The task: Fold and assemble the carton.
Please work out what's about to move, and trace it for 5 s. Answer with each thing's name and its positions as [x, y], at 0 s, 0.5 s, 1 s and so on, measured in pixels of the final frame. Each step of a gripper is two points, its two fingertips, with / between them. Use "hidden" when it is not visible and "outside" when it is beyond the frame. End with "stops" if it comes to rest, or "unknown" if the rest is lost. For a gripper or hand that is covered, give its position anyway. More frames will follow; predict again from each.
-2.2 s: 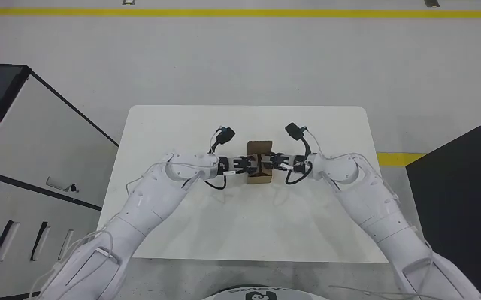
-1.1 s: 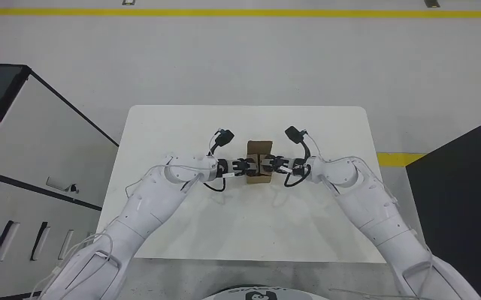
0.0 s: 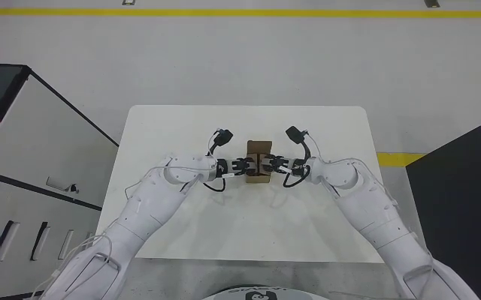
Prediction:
brown cardboard carton: [259, 162] [259, 161] [259, 161] [259, 161] [257, 163] [256, 160] [255, 155] [254, 150] stops
robot's left gripper: [256, 166]/[257, 166] [257, 165]/[258, 165] [257, 165]/[257, 165] [254, 167]/[260, 165] [245, 174]/[264, 172] [244, 171]/[263, 168] [249, 180]/[267, 178] [243, 166]/[261, 161] [245, 170]/[263, 167] [246, 170]/[264, 167] [243, 160]/[258, 154]
robot's right gripper: [263, 163]/[263, 163] [263, 160]/[263, 160] [265, 161]/[265, 161] [271, 153]/[276, 157] [283, 141]/[289, 155] [272, 132]/[280, 146] [266, 125]/[273, 140] [265, 128]/[272, 145] [270, 117]/[275, 133] [259, 114]/[266, 130] [259, 120]/[265, 137]

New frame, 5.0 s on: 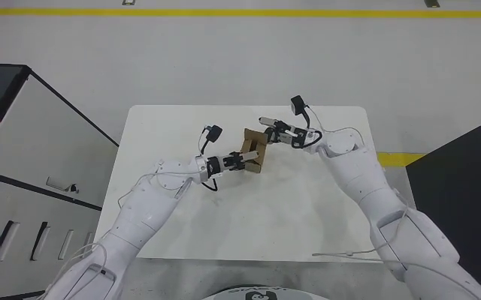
robot's left gripper: [243, 160]/[258, 154] [237, 153]/[252, 146] [232, 159]/[248, 150] [235, 155]/[251, 146] [238, 153]/[253, 145] [233, 157]/[247, 148] [235, 152]/[235, 152] [236, 156]/[236, 156] stops
robot's right gripper: [259, 120]/[265, 137] [262, 127]/[266, 145] [261, 123]/[266, 140] [260, 128]/[264, 146] [264, 131]/[267, 150] [276, 127]/[276, 144] [277, 127]/[277, 144] [277, 127]/[277, 144] [277, 127]/[277, 144] [274, 126]/[278, 141] [264, 130]/[283, 137]

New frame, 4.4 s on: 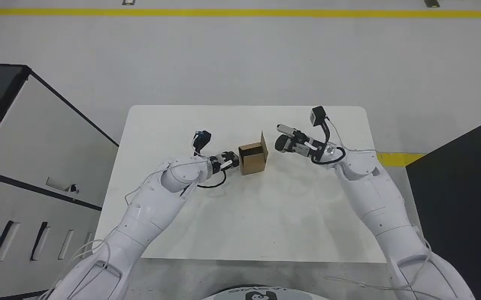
robot's right gripper: [277, 127]/[277, 144] [263, 131]/[283, 137] [269, 130]/[285, 143] [275, 132]/[293, 145] [266, 138]/[279, 143] [260, 139]/[269, 141] [253, 143]/[263, 144] [262, 134]/[271, 138] [263, 139]/[270, 141] [258, 142]/[265, 143] [255, 144]/[260, 144]

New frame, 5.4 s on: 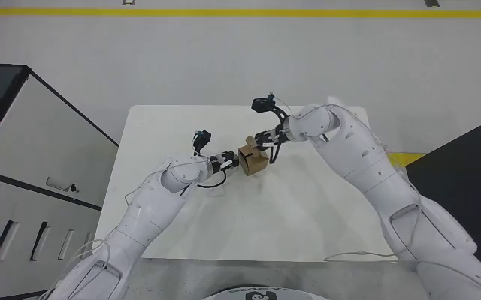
brown cardboard carton: [253, 157] [254, 157] [256, 159] [258, 160] [262, 159] [264, 157] [265, 157] [266, 156] [267, 153] [269, 152] [271, 151]
robot's right gripper: [253, 146]/[259, 144] [252, 148]/[258, 145] [253, 150]/[260, 147] [255, 154]/[261, 151] [258, 153]/[261, 151] [255, 154]/[263, 149] [255, 155]/[268, 146] [260, 150]/[264, 147] [259, 152]/[274, 141] [265, 147]/[269, 144] [265, 149]/[270, 146]

